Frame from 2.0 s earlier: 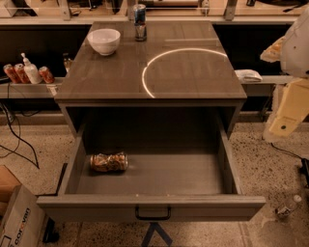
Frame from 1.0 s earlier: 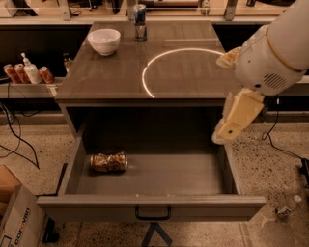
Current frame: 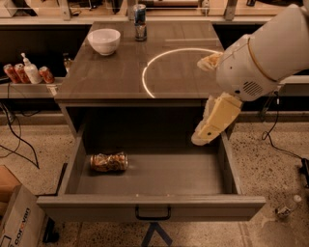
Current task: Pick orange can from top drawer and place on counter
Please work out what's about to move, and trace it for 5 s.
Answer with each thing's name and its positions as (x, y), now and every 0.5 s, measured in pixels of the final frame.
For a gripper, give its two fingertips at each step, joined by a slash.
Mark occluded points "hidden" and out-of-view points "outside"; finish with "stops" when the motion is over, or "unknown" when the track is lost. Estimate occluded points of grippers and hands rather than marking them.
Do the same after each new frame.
robot gripper: (195, 142)/(198, 64) (174, 151)/(179, 79) (156, 160)/(162, 93) (142, 165)/(148, 103) (131, 171)/(136, 112) (123, 175)/(129, 119) (116, 179)/(124, 126) (112, 180)/(121, 131) (109, 181)/(119, 136) (108, 181)/(117, 142) (107, 181)/(115, 147)

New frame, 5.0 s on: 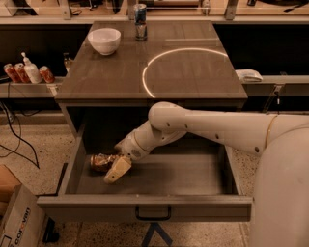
crumpled orange can: (109, 162) (107, 167) (109, 164) (113, 153) (120, 130) (131, 102) (141, 77) (145, 67) (149, 65) (150, 67) (151, 69)
robot gripper: (107, 181)/(115, 147) (109, 175)/(113, 157) (112, 171)/(116, 154) (117, 161)/(119, 142) (127, 138)/(126, 117) (139, 110)/(137, 88) (147, 83)/(146, 63) (149, 73)/(151, 55) (151, 70)/(155, 55) (152, 72)/(154, 57) (152, 74)/(154, 58)

